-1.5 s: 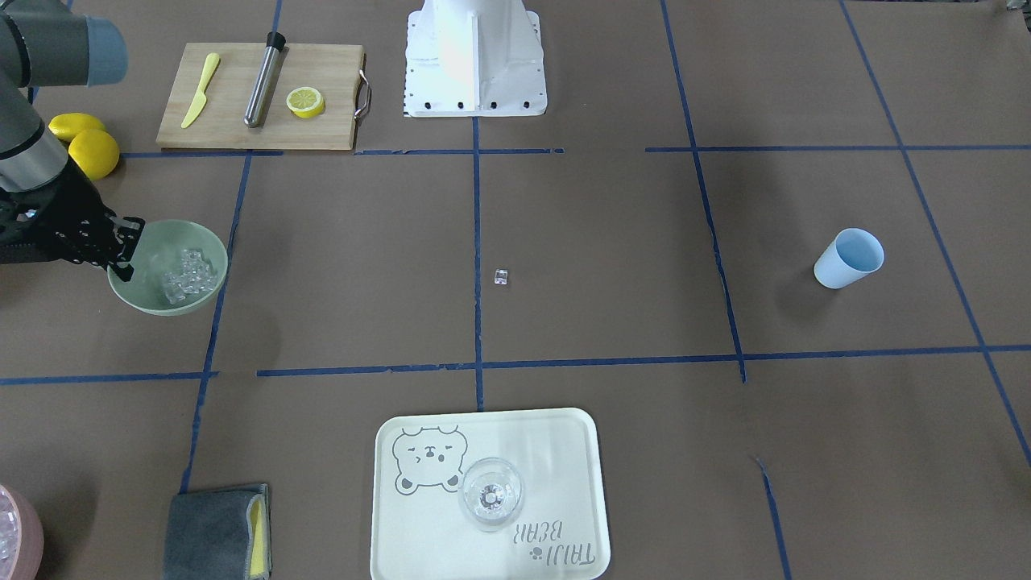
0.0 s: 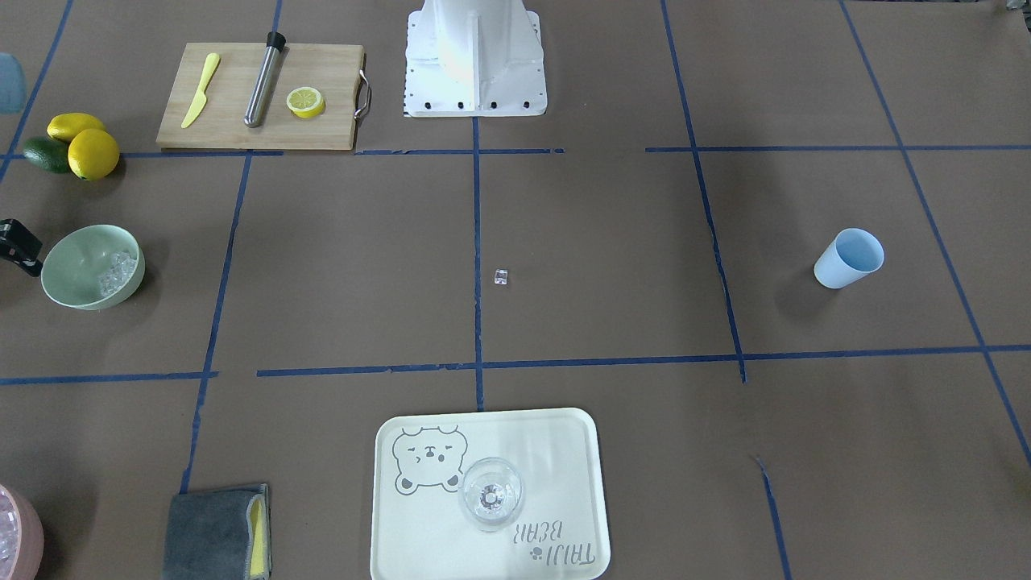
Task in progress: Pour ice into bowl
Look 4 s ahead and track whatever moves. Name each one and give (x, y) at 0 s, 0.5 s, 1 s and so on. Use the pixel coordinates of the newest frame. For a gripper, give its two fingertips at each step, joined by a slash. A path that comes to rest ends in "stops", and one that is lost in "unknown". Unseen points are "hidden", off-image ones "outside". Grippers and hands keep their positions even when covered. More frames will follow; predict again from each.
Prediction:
robot's right gripper: (36, 272)/outside outside outside outside outside outside stops

